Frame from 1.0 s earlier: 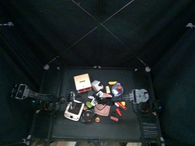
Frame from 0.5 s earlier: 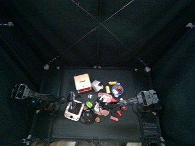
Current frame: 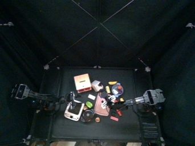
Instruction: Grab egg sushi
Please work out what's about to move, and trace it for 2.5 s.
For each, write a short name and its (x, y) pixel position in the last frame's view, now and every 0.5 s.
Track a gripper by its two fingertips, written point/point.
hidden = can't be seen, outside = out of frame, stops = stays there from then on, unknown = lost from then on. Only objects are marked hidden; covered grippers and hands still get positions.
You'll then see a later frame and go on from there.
robot's right gripper: (101, 101)/(106, 97) (104, 95)/(109, 92) (105, 93)/(110, 90) stops

